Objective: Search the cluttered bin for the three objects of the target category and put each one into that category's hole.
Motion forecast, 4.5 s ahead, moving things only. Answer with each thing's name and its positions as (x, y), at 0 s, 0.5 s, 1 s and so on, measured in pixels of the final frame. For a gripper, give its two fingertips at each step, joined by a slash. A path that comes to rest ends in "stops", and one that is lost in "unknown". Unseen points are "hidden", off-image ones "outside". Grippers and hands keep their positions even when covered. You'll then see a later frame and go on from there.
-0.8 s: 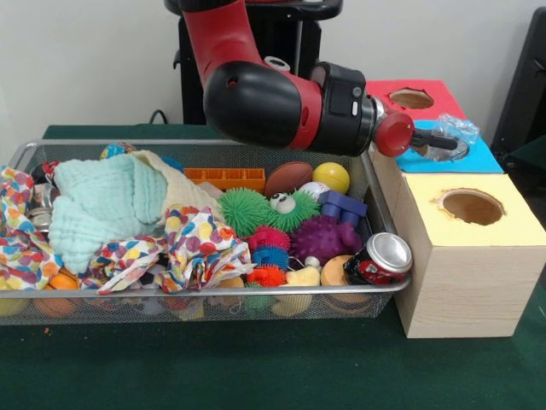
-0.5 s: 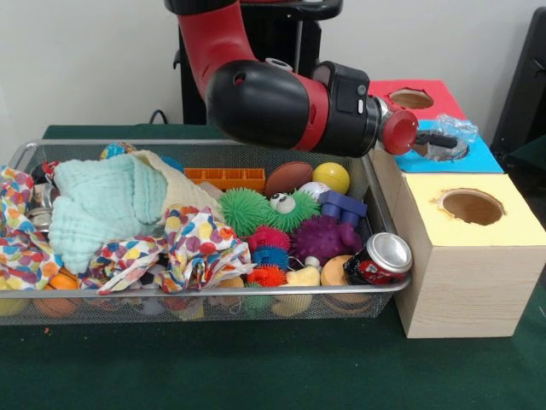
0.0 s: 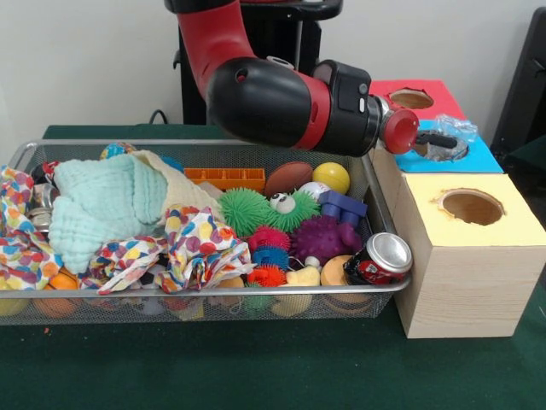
crushed clear plastic bottle: (448, 139) (446, 138) (440, 137) (433, 136) (433, 136) (430, 136) (427, 156) hidden hidden hidden
multicolored spiky caterpillar toy: (267, 261) (267, 261) (267, 261) (267, 261) (267, 261) (267, 261) (267, 261) (265, 262) (247, 263) (234, 264)
crumpled polka-dot paper: (201, 249) (201, 249) (201, 249) (201, 249) (201, 249) (201, 249) (201, 249) (201, 249) (194, 250) (189, 250)
gripper: (444, 146)/(428, 144) (442, 144)/(425, 142) (433, 144)/(416, 141) (428, 145)/(409, 140) (428, 145)/(409, 140) (425, 144)/(405, 139) (403, 147)/(383, 143) (363, 161)/(346, 156) (322, 205)/(305, 198) (198, 273)/(178, 261)

